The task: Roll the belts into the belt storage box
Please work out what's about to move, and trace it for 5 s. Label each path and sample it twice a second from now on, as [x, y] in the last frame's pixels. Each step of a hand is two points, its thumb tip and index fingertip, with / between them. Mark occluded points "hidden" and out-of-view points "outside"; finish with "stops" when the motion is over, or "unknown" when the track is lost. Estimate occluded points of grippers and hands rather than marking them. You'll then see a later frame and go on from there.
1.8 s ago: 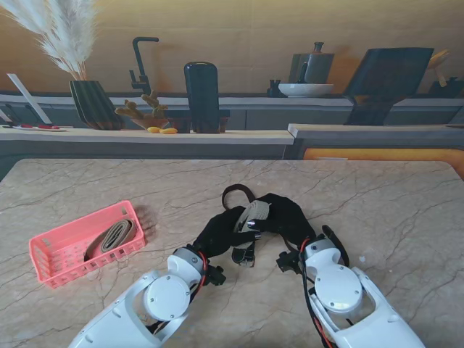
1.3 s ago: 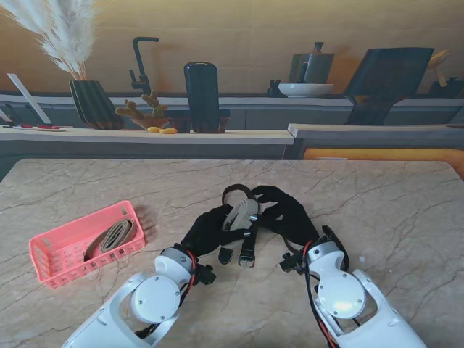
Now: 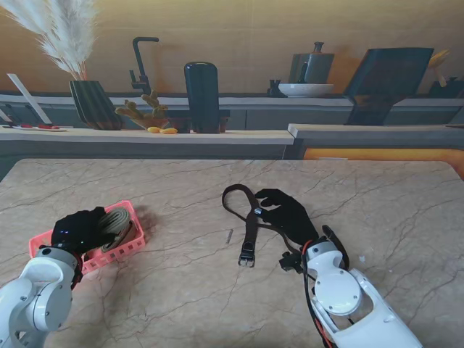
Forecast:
gray woven belt: [111, 226] [95, 231] [81, 236] [81, 238] [83, 242] [84, 244] hidden hidden hidden hidden hidden
left hand: [118, 236]/[106, 211] [100, 241]/[87, 216] [86, 248]/[73, 223] [87, 250]/[74, 225] [87, 254]/[75, 228] [90, 255]/[78, 228] [95, 249]/[87, 225] [100, 243]/[96, 221] [105, 244]/[100, 223] [128, 238]/[117, 215] [170, 232]/[163, 210]
right hand: [255, 211]/[255, 195] [254, 209]/[254, 196] [254, 208]/[254, 196] [255, 208]/[254, 196] [255, 207]/[255, 196] [256, 207]/[255, 196] [256, 206]/[256, 196] [257, 206]/[256, 196] [258, 206]/[256, 196] [259, 205]/[258, 195] [261, 226]/[256, 207]

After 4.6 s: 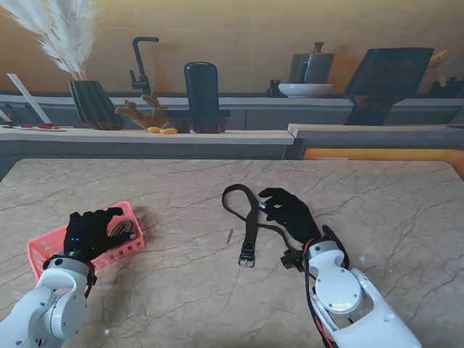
left hand: [134, 236]/[123, 212] [183, 230]/[178, 210] [220, 226]/[219, 208] [218, 222]/[217, 206] [217, 219]/[215, 204] [215, 217]/[213, 204] [217, 217]/[215, 205] [229, 221]/[228, 204] [249, 224]/[246, 201] [254, 224]/[248, 207] [256, 225]/[250, 208]
right hand: [260, 204]/[259, 194] [262, 234]/[256, 212] [262, 255]/[251, 225] [254, 250]/[244, 227] [246, 245]/[236, 228] [242, 238]/[235, 227] [245, 226]/[241, 213] [247, 210]/[249, 192] [244, 199]/[253, 179] [247, 190]/[258, 175] [251, 188]/[261, 178]

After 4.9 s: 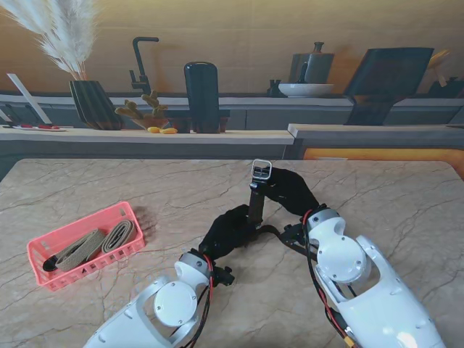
dark brown belt: [270, 220] [267, 230] [266, 233] stops
left hand: [257, 227]/[251, 209] [253, 221]/[246, 205] [254, 223]/[248, 207] [252, 220]/[244, 206] [243, 214]/[234, 200] [247, 219]/[241, 203] [250, 223]/[245, 205] [252, 224]/[246, 205] [254, 224]/[247, 206] stops
right hand: [251, 185]/[261, 173] [252, 195]/[262, 196] [262, 194]/[266, 212] [262, 195]/[256, 220] [268, 203]/[264, 212] [250, 220]/[253, 193] [245, 218]/[250, 199] [246, 213]/[251, 201] [246, 210]/[250, 199] [246, 204]/[248, 194] [247, 197]/[247, 188]

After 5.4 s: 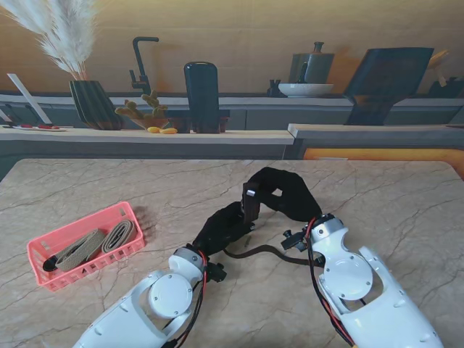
dark brown belt: [264, 232] [264, 232] [262, 232] [260, 233] [257, 235] [254, 238] [252, 240] [252, 241] [251, 240] [250, 239] [250, 237]
left hand: [254, 226]/[245, 206] [255, 229]/[247, 208] [251, 228]/[243, 207] [246, 224]/[239, 201] [243, 219]/[241, 193] [242, 214]/[241, 187] [241, 211]/[243, 189] [240, 205]/[243, 192] [238, 202]/[240, 190] [237, 202]/[239, 187] [237, 203]/[238, 184]
right hand: [247, 192]/[246, 184] [251, 188]/[252, 180] [251, 188]/[255, 181] [249, 191]/[255, 185] [246, 197]/[254, 192] [241, 203]/[249, 201] [241, 206]/[243, 208] [239, 204]/[237, 212] [234, 205]/[233, 209] [230, 213]/[234, 201] [227, 220]/[234, 192]

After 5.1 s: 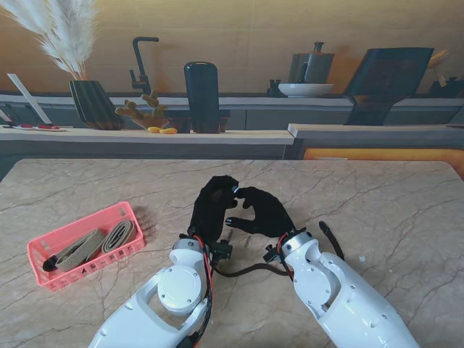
dark brown belt: [250, 236] [251, 237] [253, 238] [254, 239] [256, 241] [256, 244] [255, 247] [254, 249] [254, 249] stops
left hand: [236, 203]/[238, 183] [237, 198]/[238, 180] [238, 192]/[238, 176] [239, 187]/[238, 173] [229, 192]/[230, 175] [228, 197]/[235, 166] [231, 202]/[242, 182] [233, 205]/[248, 195] [233, 207]/[245, 196] [231, 207]/[241, 195] [232, 209]/[240, 195]
right hand: [226, 221]/[234, 191] [226, 220]/[233, 193] [226, 218]/[232, 196] [225, 217]/[231, 199] [239, 202]/[242, 193] [240, 204]/[241, 199] [237, 204]/[238, 206] [235, 203]/[234, 212] [238, 202]/[234, 214] [240, 203]/[234, 215] [237, 211]/[235, 211]

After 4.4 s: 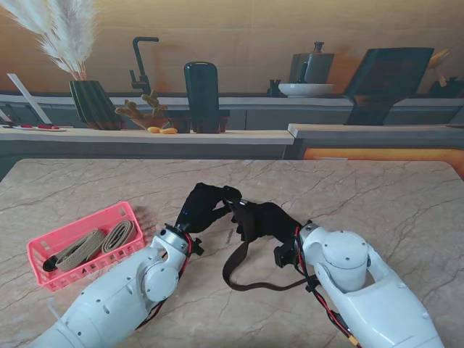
dark brown belt: [256, 249] [257, 248] [259, 247] [260, 246] [261, 243] [262, 240] [264, 244] [265, 248] [264, 250] [264, 251] [265, 254]
left hand: [231, 207]/[241, 195] [232, 208]/[240, 195] [233, 210]/[240, 195] [234, 210]/[238, 195] [234, 209]/[236, 194] [239, 209]/[233, 194] [244, 219]/[238, 201] [246, 228]/[240, 208] [244, 232]/[239, 212] [244, 234]/[239, 213] [244, 239]/[238, 218]
right hand: [240, 202]/[233, 216] [237, 210]/[235, 212] [235, 218]/[236, 208] [235, 220]/[241, 204] [240, 216]/[251, 200] [251, 207]/[252, 189] [256, 203]/[251, 182] [256, 204]/[246, 183] [253, 216]/[239, 194] [253, 230]/[234, 204] [246, 233]/[236, 210]

